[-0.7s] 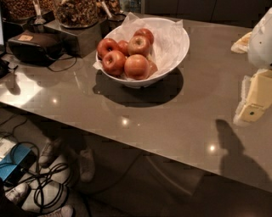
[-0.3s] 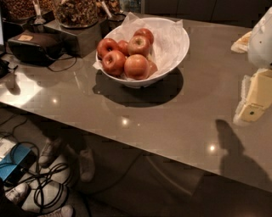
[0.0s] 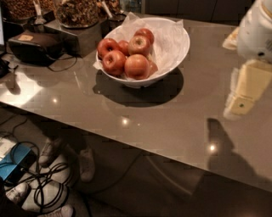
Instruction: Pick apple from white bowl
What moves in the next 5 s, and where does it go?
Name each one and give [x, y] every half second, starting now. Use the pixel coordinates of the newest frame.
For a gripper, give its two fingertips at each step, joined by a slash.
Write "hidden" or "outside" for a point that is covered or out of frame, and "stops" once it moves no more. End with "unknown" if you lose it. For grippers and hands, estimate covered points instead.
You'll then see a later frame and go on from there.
robot gripper with yellow fingers: [230, 117]/[224, 46] [203, 104]/[201, 39] [187, 96]/[187, 35] [174, 91]/[178, 33] [159, 86]/[167, 33] [155, 84]/[166, 32] [147, 80]/[160, 31] [140, 78]/[153, 31] [134, 77]/[147, 33] [131, 78]/[143, 35] [130, 78]/[143, 38]

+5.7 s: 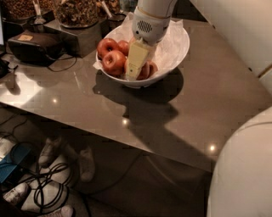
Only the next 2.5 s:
red apple: [137, 67] [137, 67] [137, 67] [137, 67] [133, 66] [130, 65]
robot gripper with yellow fingers: [130, 79]/[142, 41] [130, 79]/[142, 44] [132, 79]/[141, 50] [133, 78]/[141, 56] [130, 77]/[138, 55] [126, 75]/[134, 54]

